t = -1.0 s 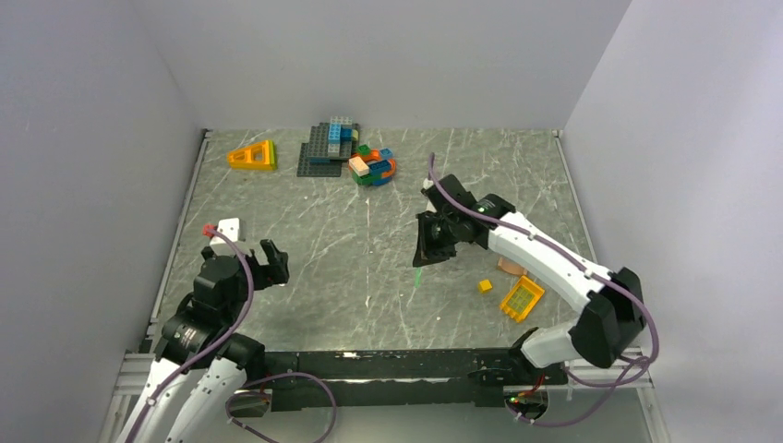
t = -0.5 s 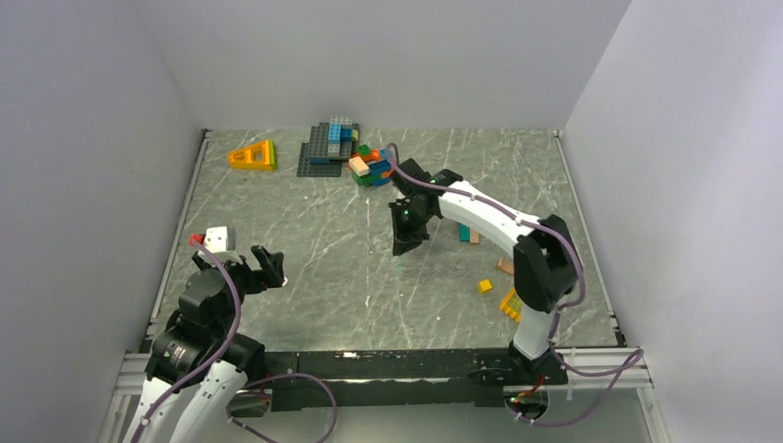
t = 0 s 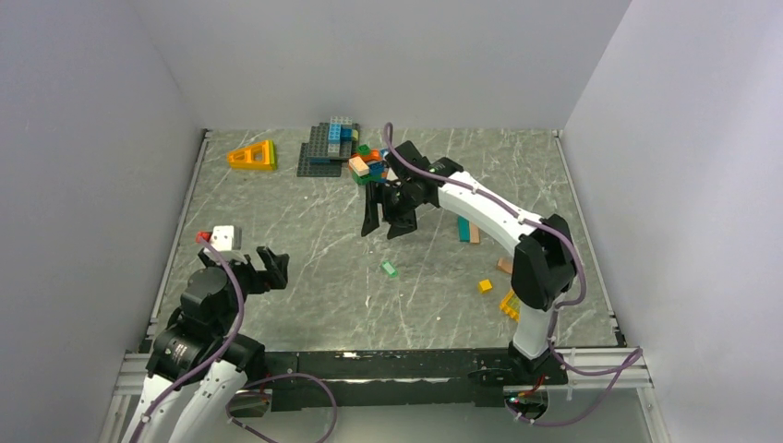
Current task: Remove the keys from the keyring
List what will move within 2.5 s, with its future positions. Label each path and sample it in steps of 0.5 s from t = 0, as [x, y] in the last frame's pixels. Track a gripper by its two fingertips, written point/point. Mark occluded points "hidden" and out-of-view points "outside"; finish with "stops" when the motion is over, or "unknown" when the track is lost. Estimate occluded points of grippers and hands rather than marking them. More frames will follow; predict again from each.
robot's right gripper: [363, 234]/[387, 237] [373, 223]/[404, 225] [403, 218]/[431, 222] [417, 226]/[441, 228] [424, 268]/[440, 256] [443, 293]/[455, 277]

